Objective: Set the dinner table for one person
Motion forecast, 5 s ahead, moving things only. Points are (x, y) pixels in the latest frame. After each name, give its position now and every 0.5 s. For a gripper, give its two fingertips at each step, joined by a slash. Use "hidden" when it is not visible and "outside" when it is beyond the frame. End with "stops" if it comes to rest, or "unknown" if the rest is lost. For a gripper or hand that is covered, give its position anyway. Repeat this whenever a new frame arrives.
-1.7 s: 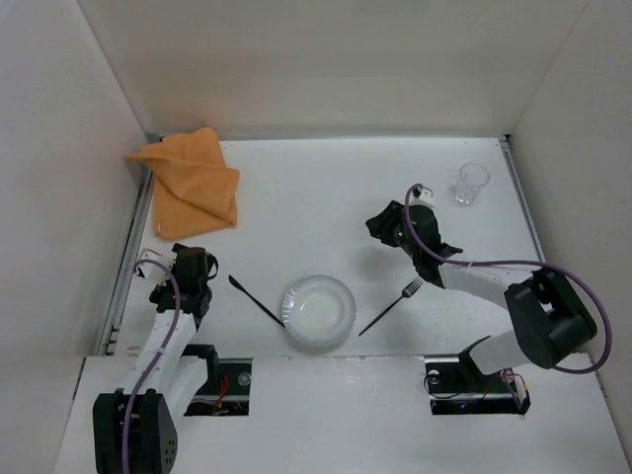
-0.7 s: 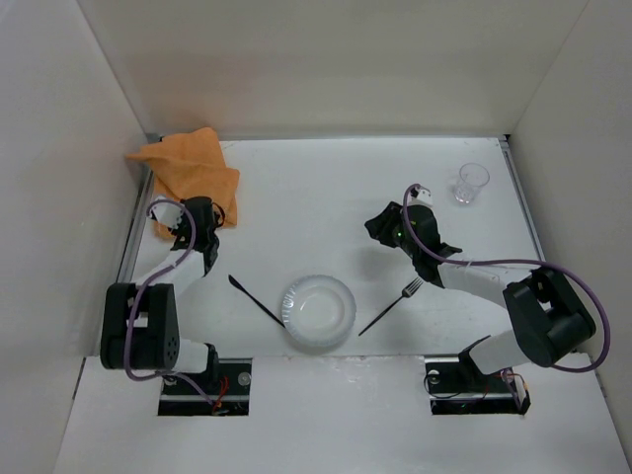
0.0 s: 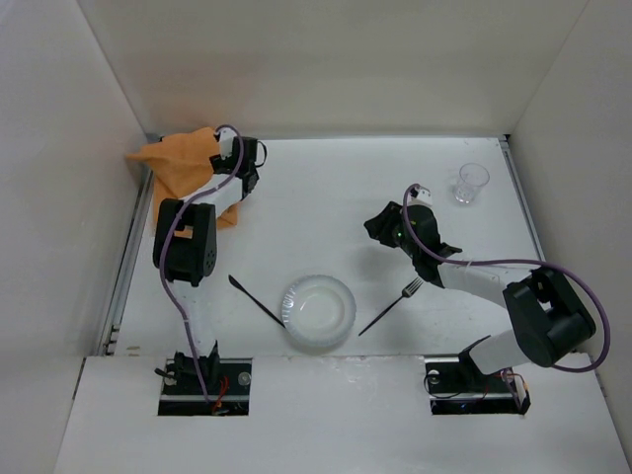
orange cloth placemat: (192, 184) (192, 184) (192, 184) (193, 183) (194, 182) (206, 179) (256, 174) (261, 191) (247, 211) (247, 211) (267, 204)
robot's left gripper: (227, 181)/(244, 175) (230, 178)/(248, 180) (230, 176)/(242, 180) (225, 177)/(232, 180) (243, 173)/(247, 175) (269, 167)/(274, 167) (316, 132)/(320, 131) (234, 107)/(239, 104) (177, 196)/(179, 192) (184, 178)/(186, 174) (201, 177)/(203, 173)
robot's right gripper: (366, 223)/(374, 226) (366, 221)/(375, 224) (367, 217)/(376, 220) (367, 217)/(376, 221) (363, 224)/(372, 227) (353, 230)/(363, 232) (354, 227)/(364, 230) (363, 220)/(375, 223) (316, 228)/(334, 230) (283, 235)/(298, 237) (313, 215)/(313, 215)

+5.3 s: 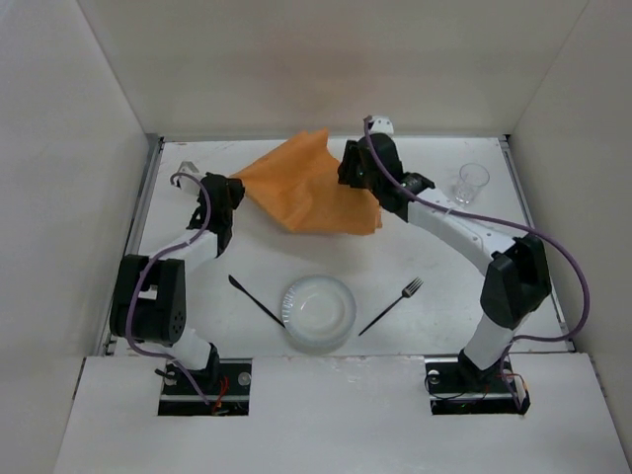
orange cloth placemat: (310, 188) (316, 214) (317, 209) (319, 197) (319, 196) (321, 201) (323, 212) (325, 220) stops
robot's left gripper: (236, 184)/(238, 180) (229, 208)/(231, 205) (230, 209)/(232, 205) (244, 227)/(247, 224) (248, 234)/(251, 231) (247, 244)/(250, 240) (246, 261)/(249, 258) (246, 269)/(252, 264) (225, 260)/(245, 244) (222, 242)/(228, 237) (216, 246)/(222, 241)
robot's right gripper: (340, 170)/(354, 171) (365, 249)/(383, 252) (364, 259)/(370, 261) (397, 187)/(407, 195) (386, 237)/(401, 245) (391, 242)/(391, 242) (395, 263)/(395, 263) (398, 265)/(402, 267) (405, 244)/(416, 251) (416, 229)/(416, 229) (364, 252)/(376, 253)

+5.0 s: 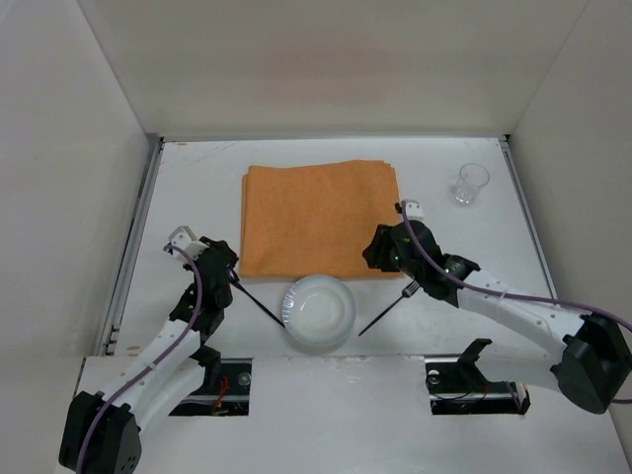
white plate: (319, 311) (319, 311) (319, 311) (318, 303) (319, 270) (318, 216) (319, 222) stops
robot's right gripper: (364, 252)/(375, 253) (341, 294)/(357, 291) (335, 301)/(346, 300) (337, 298)/(338, 298) (340, 241)/(341, 242) (339, 214)/(340, 215) (337, 220)/(341, 223) (369, 197)/(375, 200) (476, 178)/(486, 187) (485, 174)/(494, 182) (481, 186)/(483, 188)

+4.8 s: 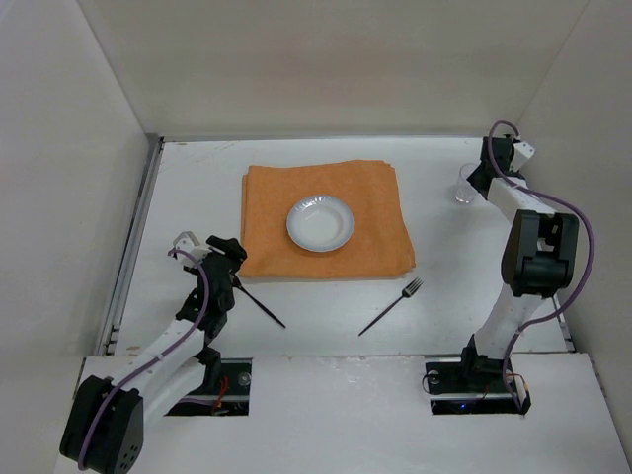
clear drinking glass: (471, 184) (447, 170) (386, 164) (377, 172) (373, 176) stops
robot's left gripper: (219, 252)/(233, 239) (220, 252)/(234, 239) (221, 252)/(235, 239) (220, 251)/(234, 238) (220, 252)/(234, 238) (222, 250)/(233, 240) (214, 249)/(226, 238) (191, 265)/(201, 249) stops
robot's right gripper: (480, 182)/(488, 188) (484, 187)/(484, 187) (404, 160)/(404, 160) (388, 171)/(388, 171) (384, 171)/(393, 172) (395, 165)/(408, 168) (291, 276)/(293, 275) (267, 301)/(273, 296) (262, 307)/(268, 300) (265, 311)/(269, 307) (269, 308)/(269, 308)

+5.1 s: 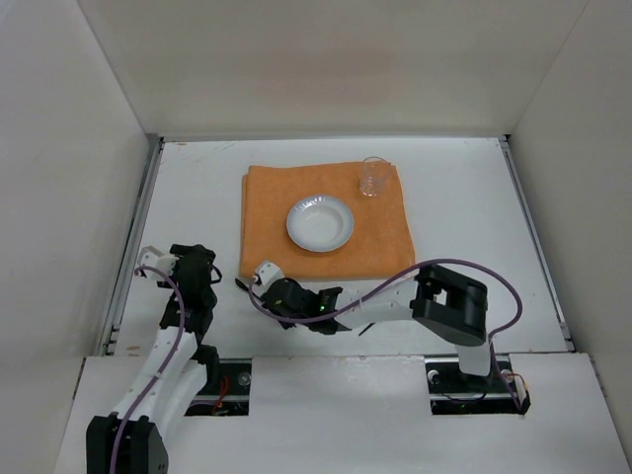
black knife: (265, 302) (273, 280) (359, 223) (379, 236) stops
black fork: (391, 306) (391, 306) (391, 306) (391, 306) (391, 306) (391, 306) (391, 306) (391, 306) (391, 306) (375, 282) (345, 237)
robot's left gripper: (189, 263)/(197, 246) (185, 263)/(193, 245) (214, 258)/(226, 243) (215, 255)/(228, 241) (217, 256)/(230, 242) (253, 246)/(263, 241) (353, 274)/(370, 284) (376, 303)/(387, 317) (385, 310)/(389, 316) (380, 306)/(383, 310) (283, 220)/(287, 221)
robot's right gripper: (275, 311)/(275, 310) (289, 293)/(289, 292) (369, 229)/(370, 229) (380, 247)/(380, 247) (377, 245)/(378, 245) (379, 216)/(394, 218) (432, 206)/(434, 207) (435, 211)/(440, 215) (432, 214)/(437, 217) (434, 212)/(439, 215) (428, 212)/(433, 215)

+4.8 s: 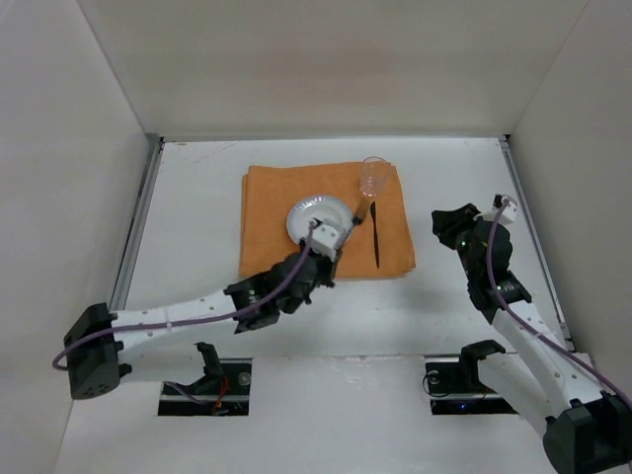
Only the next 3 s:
black fork: (345, 237) hidden hidden hidden (274, 231) stops
robot's left gripper: (337, 248)/(341, 251) (264, 231)/(268, 231) (271, 234)/(276, 234) (272, 236)/(276, 236) (254, 239)/(275, 238) (225, 253)/(243, 242) (189, 281)/(206, 260)
robot's right gripper: (435, 211)/(440, 214) (415, 216)/(420, 219) (405, 220)/(411, 222) (405, 220)/(410, 223) (403, 221)/(410, 224) (406, 221)/(412, 224) (420, 224)/(428, 230)

